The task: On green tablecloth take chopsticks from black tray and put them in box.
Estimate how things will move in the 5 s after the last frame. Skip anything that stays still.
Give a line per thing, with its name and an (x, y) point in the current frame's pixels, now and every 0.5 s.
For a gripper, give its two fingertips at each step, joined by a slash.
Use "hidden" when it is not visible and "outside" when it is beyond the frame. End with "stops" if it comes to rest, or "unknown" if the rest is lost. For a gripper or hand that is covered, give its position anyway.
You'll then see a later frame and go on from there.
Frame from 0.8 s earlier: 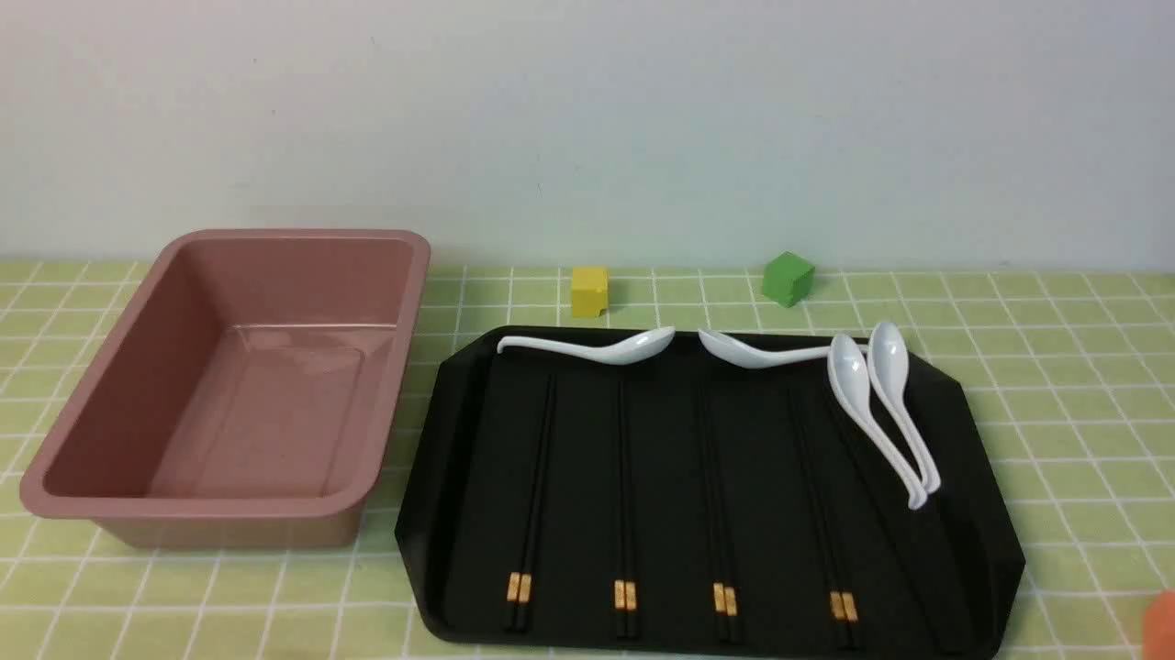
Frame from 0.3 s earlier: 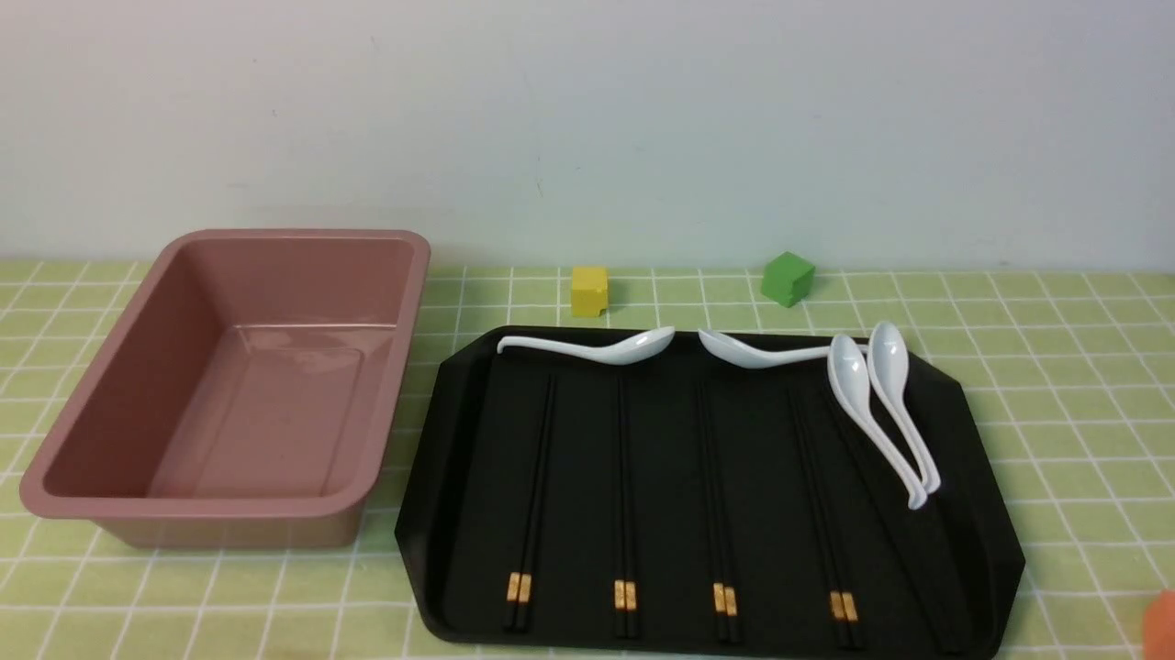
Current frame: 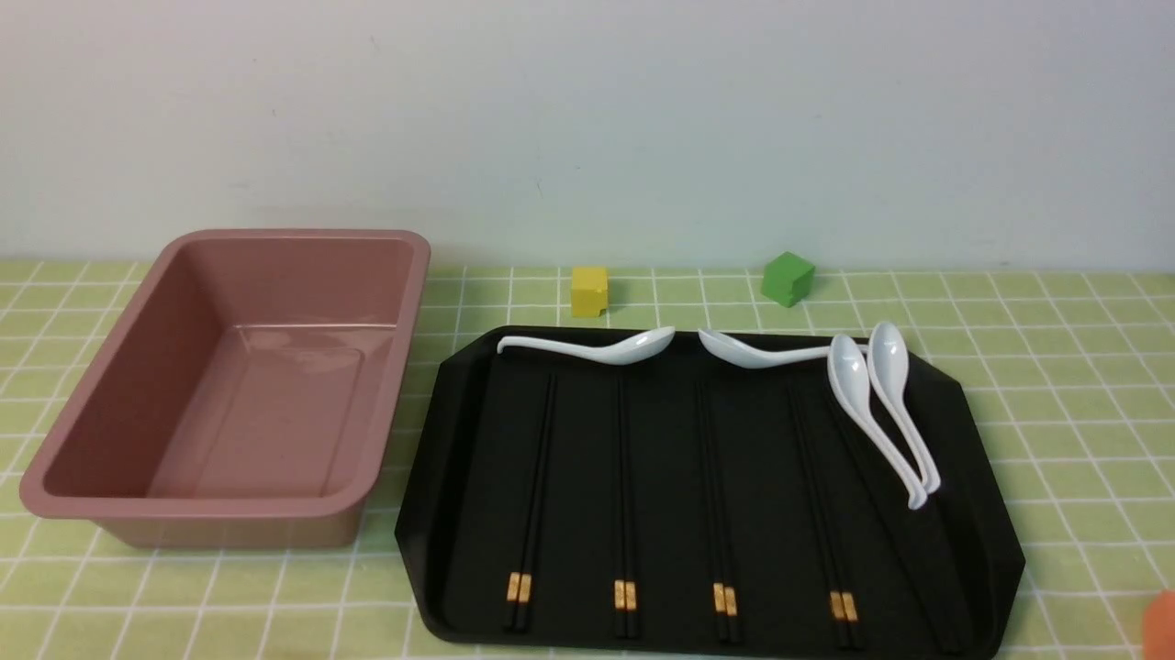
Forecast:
black chopstick with gold band: (531, 502) (531, 502) (531, 502) (531, 502) (531, 502) (531, 502) (531, 502) (531, 502) (542, 502) (386, 299) (252, 350)
black chopstick with gold band: (540, 502) (540, 502) (540, 502) (540, 502) (540, 502) (540, 502) (540, 502) (540, 502) (551, 502) (395, 299) (261, 350)
robot's left gripper: outside outside outside outside (152, 532)/(152, 532) (437, 520)/(437, 520) (528, 511)/(569, 514) (520, 502)/(562, 507) (533, 514)/(556, 515) (379, 291)/(398, 289) (250, 343)/(267, 343)

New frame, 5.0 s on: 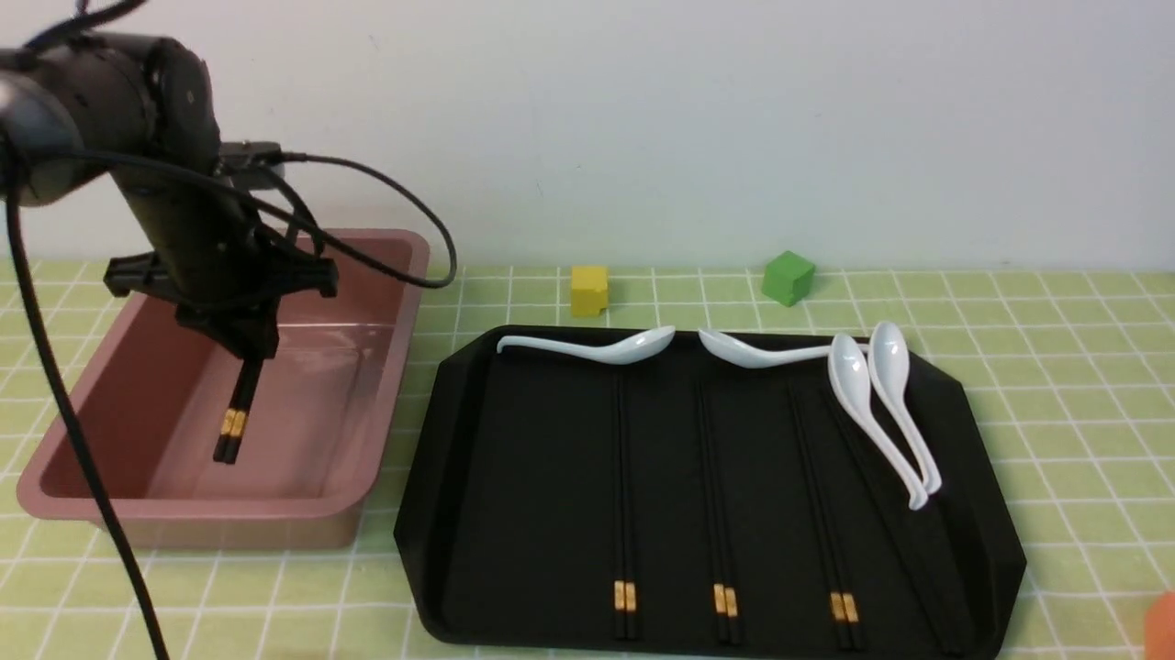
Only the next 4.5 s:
black chopstick with gold band: (252, 350) (253, 420) (268, 420) stops
black chopstick with gold band: (261, 350) (294, 420) stops
robot's left gripper: (250, 343)/(267, 343) (230, 329)/(251, 329) (210, 302)/(210, 302) (127, 459)/(127, 459) (53, 422)/(53, 422) (49, 430)/(51, 429) outside outside stops

